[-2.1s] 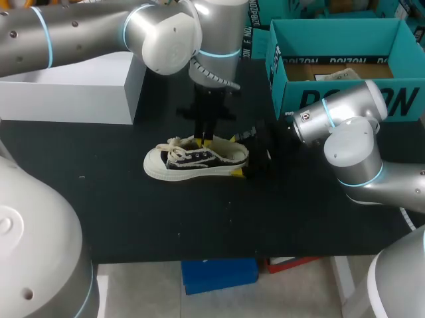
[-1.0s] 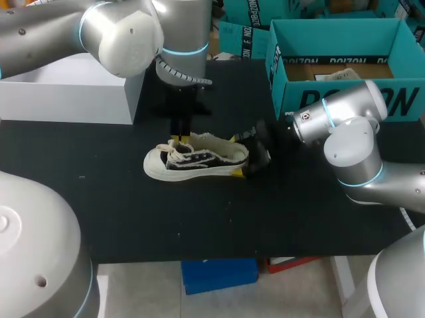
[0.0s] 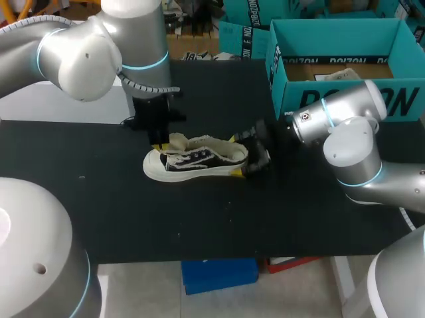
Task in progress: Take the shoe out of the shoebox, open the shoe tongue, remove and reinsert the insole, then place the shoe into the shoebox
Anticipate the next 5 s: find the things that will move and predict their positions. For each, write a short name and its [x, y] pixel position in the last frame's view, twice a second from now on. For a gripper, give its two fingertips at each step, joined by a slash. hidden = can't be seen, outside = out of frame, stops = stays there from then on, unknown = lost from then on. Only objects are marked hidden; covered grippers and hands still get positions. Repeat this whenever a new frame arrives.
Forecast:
robot's left gripper: [162, 147]/[163, 147] [160, 153]/[160, 153] [157, 151]/[165, 150] [159, 137]/[192, 135] [170, 125]/[198, 130] [187, 113]/[203, 125] [193, 107]/[207, 122] [194, 109]/[207, 124] [197, 115]/[203, 124] [200, 128]/[200, 128] [205, 133]/[205, 133]

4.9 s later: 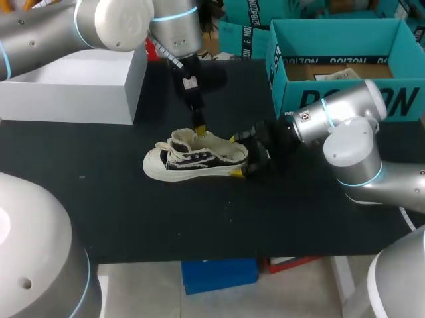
robot's left gripper: [205, 132]/[205, 132] [205, 134]/[205, 134] [203, 146]/[203, 146] [207, 149]/[207, 149] [207, 159]/[207, 159] [206, 164]/[206, 164] [204, 167]/[204, 167] stops

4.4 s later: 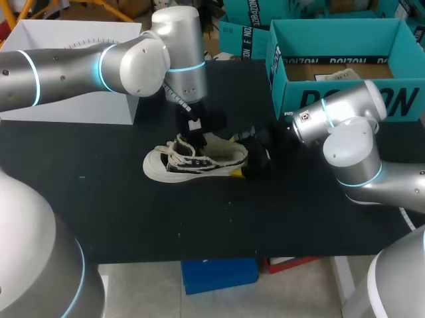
robot's left gripper: [203, 168]/[203, 168] [202, 166]/[204, 170] [201, 163]/[204, 169] [197, 163]/[200, 170] [197, 163]/[199, 172] [194, 160]/[196, 170] [193, 156]/[195, 164] [195, 164]/[195, 164] stops

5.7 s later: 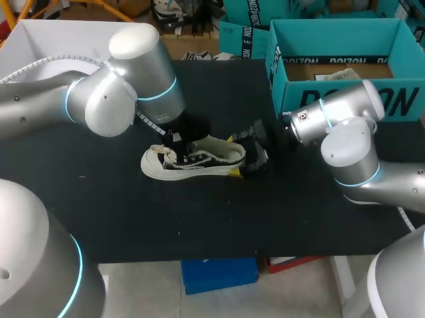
blue and cream insole: [196, 160] [197, 159] [197, 157] [199, 156] [202, 156] [205, 155] stops
robot's left gripper: [195, 162]/[195, 162] [196, 161]/[196, 161] [198, 156]/[198, 156] [195, 152]/[195, 152] [201, 154]/[201, 154] [209, 157]/[209, 159] [224, 142]/[218, 162] [241, 138]/[236, 165] [243, 140]/[239, 166] [240, 150]/[239, 158] [240, 155]/[240, 155]

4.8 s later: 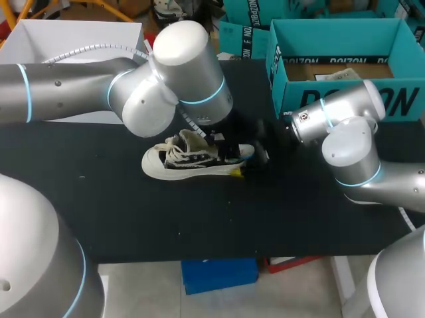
blue and cream insole: [205, 155] [208, 155] [217, 151] [231, 142] [241, 146] [240, 150] [238, 140] [236, 130] [234, 119] stops
robot's left gripper: [239, 154]/[239, 155] [238, 155]/[238, 156] [240, 144]/[240, 145] [242, 129]/[242, 129] [242, 127]/[241, 127] [243, 129]/[242, 130] [242, 129]/[242, 130] [230, 93]/[229, 93] [220, 78]/[219, 78] [219, 78]/[218, 78] [214, 79]/[213, 79]

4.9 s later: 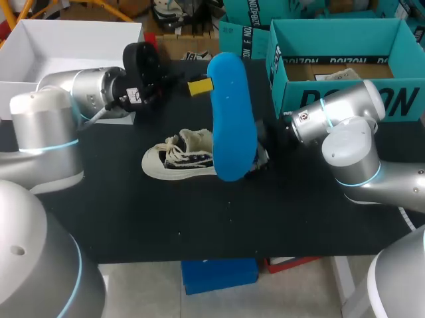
robot's right gripper: [230, 173]/[226, 150] [233, 173]/[227, 148] [240, 159]/[229, 135] [240, 142]/[229, 122] [236, 141]/[230, 122] [232, 144]/[228, 124] [230, 144]/[225, 123] [236, 150]/[230, 126] [241, 156]/[236, 130] [245, 161]/[241, 134] [246, 164]/[242, 138]

